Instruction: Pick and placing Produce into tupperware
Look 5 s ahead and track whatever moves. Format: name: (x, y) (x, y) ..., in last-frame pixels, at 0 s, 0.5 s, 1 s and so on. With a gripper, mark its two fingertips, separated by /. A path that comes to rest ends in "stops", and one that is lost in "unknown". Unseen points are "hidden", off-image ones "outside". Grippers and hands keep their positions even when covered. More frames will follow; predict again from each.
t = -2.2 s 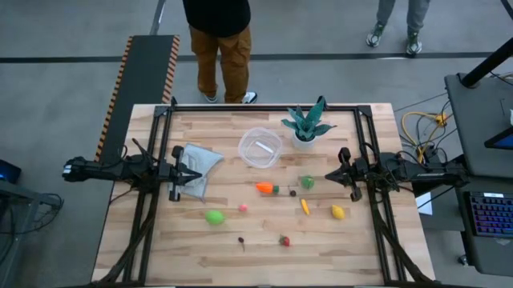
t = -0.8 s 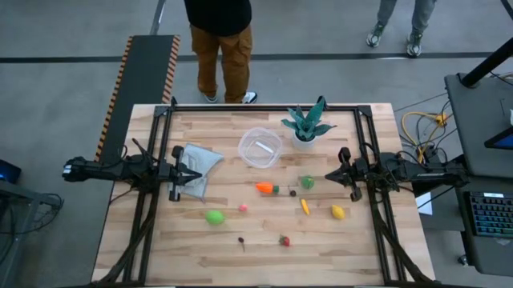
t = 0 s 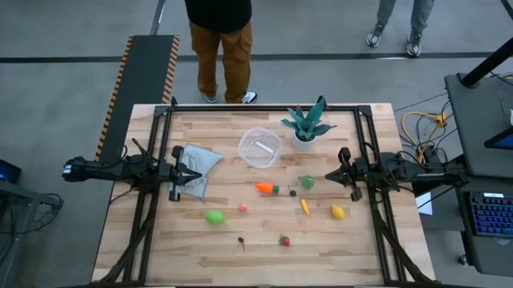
robot's left gripper: (201, 175)/(201, 175) (201, 175)/(201, 175) (199, 170)/(199, 174) (189, 155)/(189, 169) (191, 155)/(190, 170) (199, 157)/(198, 172) stops
robot's right gripper: (325, 176)/(325, 176) (325, 176)/(325, 176) (326, 179)/(324, 173) (341, 175)/(336, 158) (341, 171)/(337, 153) (321, 171)/(320, 155) (315, 176)/(314, 162) (312, 178)/(312, 164) (309, 182)/(310, 170) stops

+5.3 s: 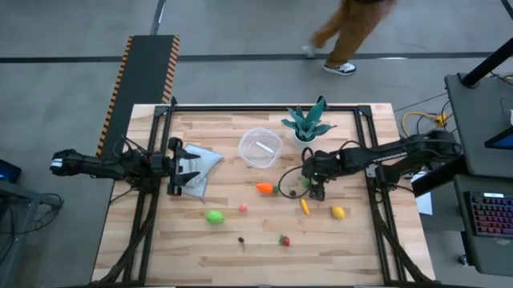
green toy bell pepper: (308, 182) (308, 182) (307, 183) (307, 183) (302, 180) (291, 172) (279, 164) (273, 150) (270, 140) hidden hidden
robot's right gripper: (306, 186)/(309, 174) (305, 187)/(307, 176) (303, 187)/(305, 176) (303, 187)/(304, 176) (303, 186)/(304, 177) (296, 184)/(298, 175) (280, 173)/(281, 163) (272, 151)/(275, 140) (262, 148)/(264, 138) (264, 148)/(266, 139) (264, 152)/(265, 143)

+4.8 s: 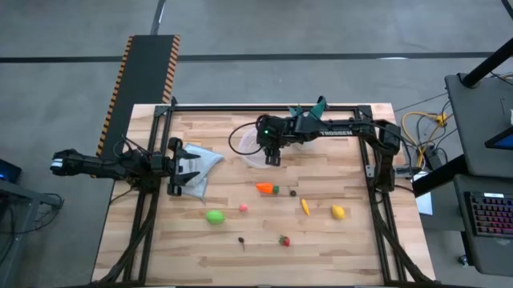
robot's right gripper: (265, 150)/(266, 140) (265, 154)/(267, 145) (264, 158)/(265, 149) (264, 164)/(265, 154) (261, 162)/(262, 149) (260, 152)/(261, 138) (291, 159)/(292, 143) (316, 181)/(318, 165) (331, 195)/(336, 182) (338, 204)/(347, 195) (336, 211)/(344, 201)

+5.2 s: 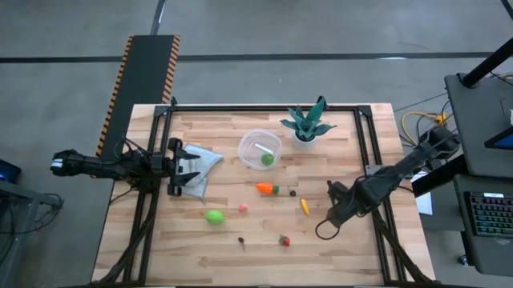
yellow toy lemon: hidden hidden hidden hidden hidden (303, 191) (286, 177) (267, 159) (253, 143) hidden hidden
robot's right gripper: (336, 212)/(345, 203) (333, 216)/(342, 206) (334, 216)/(342, 206) (335, 214)/(341, 207) (335, 215)/(340, 207) (311, 207)/(316, 198) (281, 182)/(285, 172) (264, 159)/(267, 149) (252, 148)/(254, 138) (248, 145)/(250, 136) (249, 154)/(250, 145)

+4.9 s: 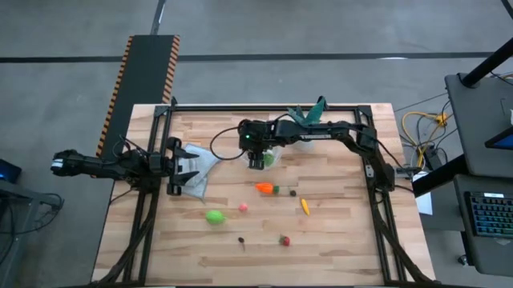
robot's right gripper: (249, 153)/(249, 145) (249, 156)/(250, 148) (249, 160)/(250, 149) (247, 154)/(248, 143) (279, 158)/(280, 146) (305, 179)/(308, 166) (312, 191)/(319, 182) (302, 202)/(310, 194) (301, 208)/(308, 200) (303, 207)/(308, 201) (304, 206)/(305, 205)

